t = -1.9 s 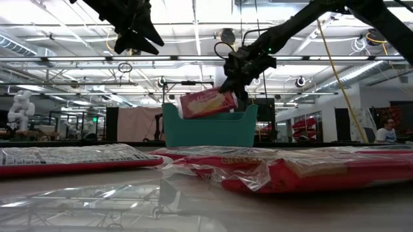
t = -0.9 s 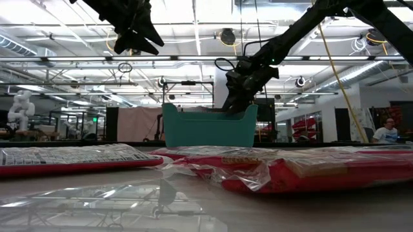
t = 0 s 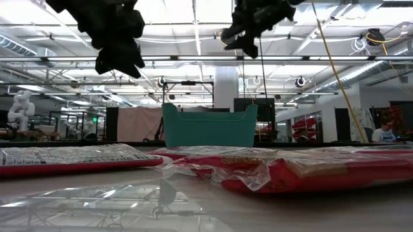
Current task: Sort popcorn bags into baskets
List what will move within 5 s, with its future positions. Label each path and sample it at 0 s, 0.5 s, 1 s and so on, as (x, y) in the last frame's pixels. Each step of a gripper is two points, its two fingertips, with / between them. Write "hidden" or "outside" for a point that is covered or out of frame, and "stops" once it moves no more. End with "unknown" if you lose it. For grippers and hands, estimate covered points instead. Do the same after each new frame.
red popcorn bag: (212, 154) (212, 154) (212, 154) (213, 153) (219, 145) (225, 114) (222, 67) (209, 38) (198, 22) (196, 15) (197, 14)
robot's left gripper: (140, 77)/(143, 67) (136, 68)/(135, 50) (142, 108)/(139, 91) (167, 147)/(167, 147) (180, 158)/(179, 158) (188, 112)/(188, 111) (193, 53)/(193, 52) (179, 25)/(179, 25) (173, 2)/(173, 1) outside outside
robot's right gripper: (223, 38)/(225, 47) (249, 2)/(249, 17) outside/(301, 13) outside/(307, 15) (300, 2)/(299, 20) (269, 0)/(270, 18) (241, 3)/(243, 19) outside (223, 2)/(225, 7) (224, 15)/(224, 9) (205, 14)/(205, 5)

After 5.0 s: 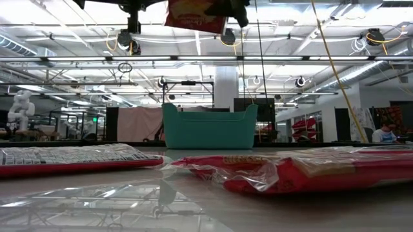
red popcorn bag: (197, 14) (199, 19) hidden hidden hidden hidden hidden hidden hidden (199, 1) (188, 23)
robot's left gripper: outside (170, 3)/outside (158, 19)/(160, 0) (158, 24)/(161, 5) outside outside outside outside outside outside (172, 26)/(173, 24)
robot's right gripper: (205, 14)/(205, 5) (210, 19)/(210, 18) (213, 19)/(214, 19) (216, 0)/(217, 1) outside outside outside outside outside outside/(226, 10) outside/(239, 12)

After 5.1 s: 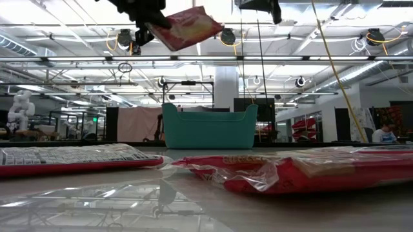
red popcorn bag: (185, 29) (181, 34) (173, 52) (179, 55) (183, 61) (201, 73) (212, 84) (210, 98) (210, 112) (212, 123) (212, 123)
robot's left gripper: (169, 29)/(169, 27) (160, 35)/(160, 33) (154, 49)/(154, 48) (159, 54)/(159, 52) (161, 58)/(161, 56) (161, 51)/(168, 46) (159, 53)/(166, 49) (161, 52)/(168, 46) (161, 52)/(168, 46) (161, 52)/(167, 47) (149, 66)/(156, 57)
robot's right gripper: outside/(238, 8) outside/(215, 8) (197, 10)/(197, 23) (194, 31)/(193, 40) (196, 43)/(196, 44) (211, 57)/(211, 57) (224, 69)/(224, 69) (218, 91)/(218, 92) (221, 98)/(222, 101) (218, 92)/(221, 98) (215, 67)/(217, 72)

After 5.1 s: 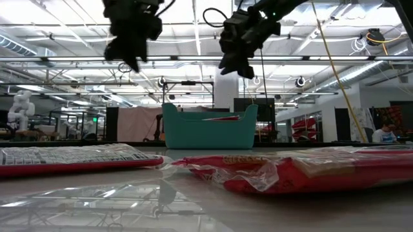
red popcorn bag: (72, 160) (72, 160) (72, 160) (72, 162) (98, 147) (130, 126) (161, 90) (183, 86) (202, 69) (204, 59) (199, 55)
robot's left gripper: (138, 72)/(145, 62) (33, 96)/(36, 82) outside outside outside (66, 107)/(66, 107) (139, 56)/(139, 56) (171, 53)/(171, 53) (195, 35)/(195, 35) (198, 30)/(198, 30) (201, 23)/(201, 23)
robot's right gripper: (220, 68)/(222, 73) (235, 66)/(237, 71) (256, 41)/(255, 49) (265, 10)/(262, 18) (260, 3)/(258, 11) outside/(245, 7) outside/(229, 3) (220, 21)/(219, 38) (217, 40)/(220, 59) (202, 44)/(212, 56) (207, 48)/(211, 52)

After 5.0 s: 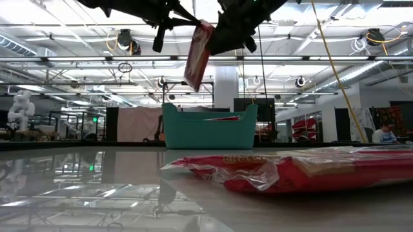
red popcorn bag: (199, 55) (200, 56) (197, 62) (199, 57) (203, 33) (201, 5) (197, 7) (193, 9) (213, 34) (236, 49) (226, 30)
robot's left gripper: (201, 23)/(201, 23) (195, 30)/(195, 30) (193, 35)/(193, 35) (195, 29)/(195, 29) (200, 4)/(200, 4) outside outside outside (190, 2)/outside (186, 3)/outside outside
robot's right gripper: (207, 48)/(211, 52) (221, 42)/(222, 44) (215, 17)/(225, 32) (203, 20)/(213, 36) (211, 9)/(218, 29) outside/(208, 1) outside/(187, 4) outside (218, 17)/(218, 17) (243, 38)/(243, 39) (229, 13)/(229, 14)

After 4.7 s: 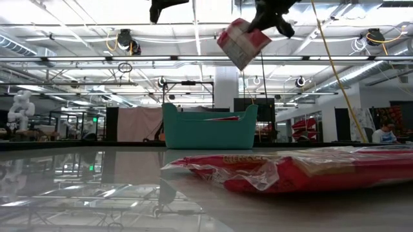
red popcorn bag: (243, 44) (215, 21) (210, 26) (210, 32) (198, 25) (188, 39) (187, 72) (194, 95) (200, 104) (198, 108) (197, 108)
robot's left gripper: outside outside (200, 17)/(208, 25) (206, 17)/(207, 18) (188, 11)/(188, 11) (178, 29)/(178, 28) (169, 64)/(169, 63) (181, 86)/(181, 84) (186, 93)/(187, 92) (181, 103)/(185, 96) (178, 107)/(186, 93)
robot's right gripper: (248, 33)/(248, 34) (223, 15)/(223, 16) (220, 23)/(220, 24) (220, 26)/(220, 28) (231, 15)/(231, 27) (234, 12)/(234, 24) (240, 21)/(241, 33) (245, 33)/(247, 43) (245, 34)/(247, 45) (244, 34)/(246, 44) (241, 33)/(244, 44)

